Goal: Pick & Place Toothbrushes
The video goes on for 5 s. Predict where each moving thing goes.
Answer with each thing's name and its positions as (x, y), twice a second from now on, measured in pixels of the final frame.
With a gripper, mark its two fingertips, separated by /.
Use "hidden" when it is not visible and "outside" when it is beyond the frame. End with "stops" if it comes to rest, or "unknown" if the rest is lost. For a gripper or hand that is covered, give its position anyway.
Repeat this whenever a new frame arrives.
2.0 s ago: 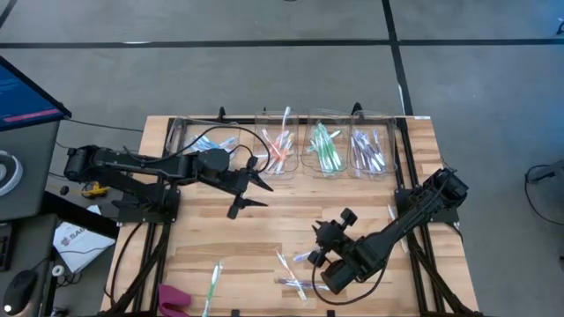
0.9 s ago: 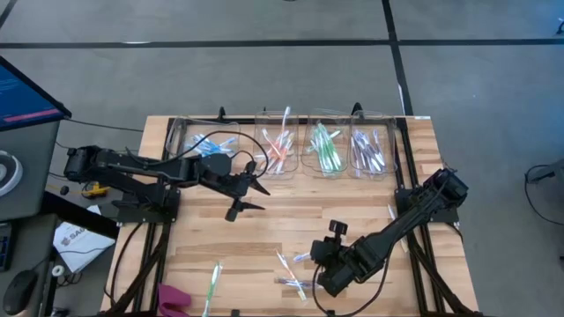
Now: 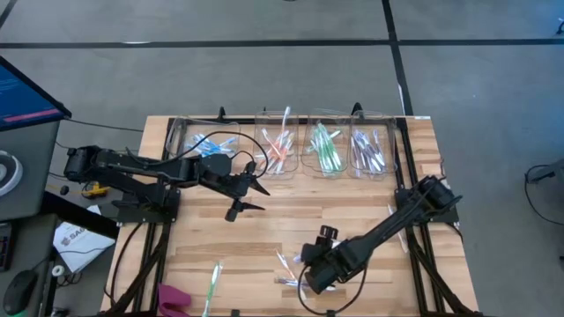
robot's right gripper: (310, 258)/(313, 246) (313, 260)/(315, 244) (314, 260)/(315, 244) (314, 258)/(313, 242) (317, 262)/(316, 247) (320, 264)/(319, 252) (319, 260)/(319, 259) (327, 254)/(327, 254) (348, 228)/(348, 228) (361, 190)/(361, 190) (364, 161)/(364, 161)

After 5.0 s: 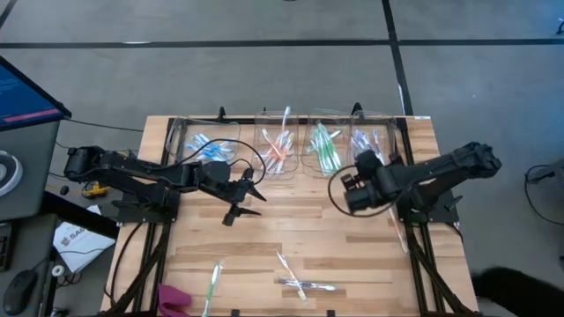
robot's right gripper: (364, 161)/(364, 161) (382, 137)/(382, 137) (379, 140)/(379, 140) (376, 140)/(376, 140) (369, 149)/(376, 147) (367, 149)/(379, 145) (358, 157)/(369, 151) (354, 172)/(363, 166) (365, 169)/(375, 163) (359, 183)/(366, 175) (348, 188)/(354, 179)

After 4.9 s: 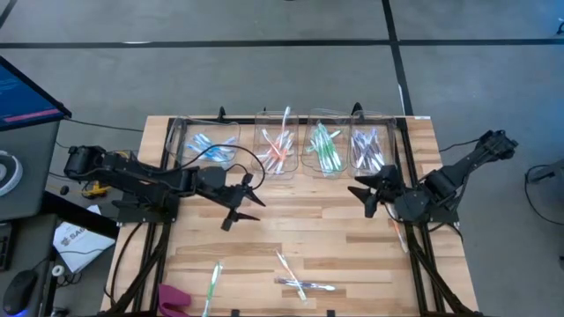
robot's right gripper: (349, 187)/(355, 178) (346, 189)/(352, 180) (343, 200)/(348, 190) (361, 221)/(370, 216) (382, 220)/(394, 216) (383, 219)/(395, 214) (384, 219)/(396, 214) (381, 212)/(394, 210) (384, 217)/(397, 213) stops

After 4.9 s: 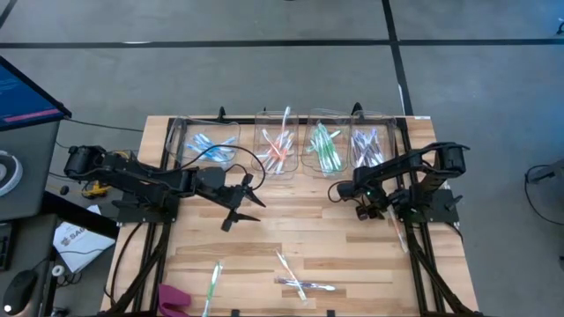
orange toothbrush: (397, 229) (397, 229) (396, 232) (393, 236) (391, 237) hidden hidden (288, 244) (281, 233) (277, 225) (275, 221)
robot's left gripper: (266, 208)/(260, 221) (264, 209)/(259, 222) (264, 209)/(259, 222) (264, 209)/(259, 222) (264, 209)/(259, 222) (264, 209)/(259, 222) (262, 220)/(254, 232) (265, 224)/(257, 236) (276, 226)/(268, 239) (282, 216)/(277, 229) (281, 221)/(278, 228)
robot's right gripper: (386, 217)/(397, 212) (387, 219)/(398, 213) (386, 224)/(394, 218) (384, 229)/(388, 226) (383, 227)/(385, 226) (355, 226)/(356, 226) (322, 231)/(322, 231) (286, 242)/(286, 242) (279, 233)/(280, 232) (272, 224)/(272, 223) (272, 221)/(272, 221)

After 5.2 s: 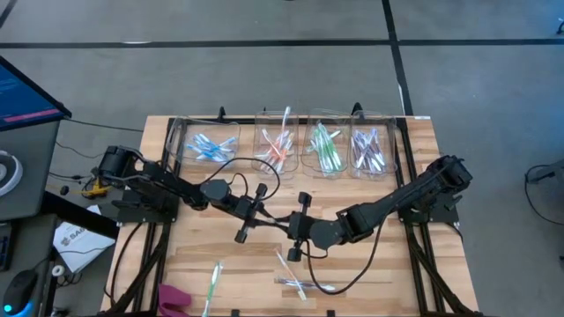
orange toothbrush: (275, 221) (273, 218) (271, 220) (269, 168) (266, 140) (274, 143) stops
robot's left gripper: (279, 224)/(279, 227) (279, 225)/(279, 225) (278, 225)/(278, 225) (280, 170)/(280, 171) (273, 134)/(273, 137) (277, 138)/(277, 142) (275, 133)/(276, 144) (262, 170)/(260, 182) (231, 212)/(224, 221) (225, 238)/(215, 249) (238, 260)/(228, 275)
robot's right gripper: (272, 221)/(272, 221) (275, 222)/(278, 213) (295, 233)/(304, 216) (300, 241)/(308, 223) (299, 237)/(308, 220) (299, 235)/(308, 218) (298, 238)/(306, 220) (301, 241)/(308, 223) (301, 239)/(309, 222) (301, 242)/(309, 225) (302, 252)/(308, 234)

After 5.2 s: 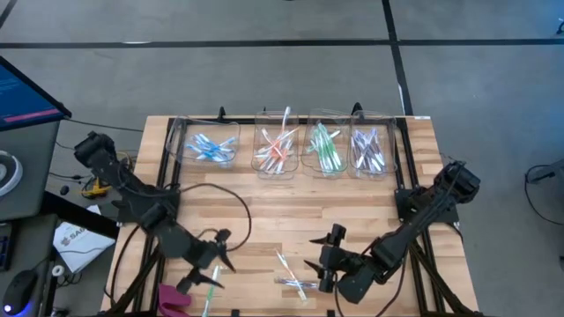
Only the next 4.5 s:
robot's left gripper: (236, 271)/(225, 286) (216, 276)/(214, 294) (220, 279)/(219, 296) (227, 271)/(230, 283) (231, 280)/(231, 291) (252, 264)/(251, 273) (239, 281)/(238, 288) (211, 275)/(214, 278) stops
robot's right gripper: (304, 259)/(309, 241) (302, 256)/(307, 238) (303, 261)/(306, 243) (311, 274)/(312, 255) (318, 286)/(317, 266) (313, 280)/(314, 261) (314, 278)/(315, 259) (311, 268)/(312, 249) stops

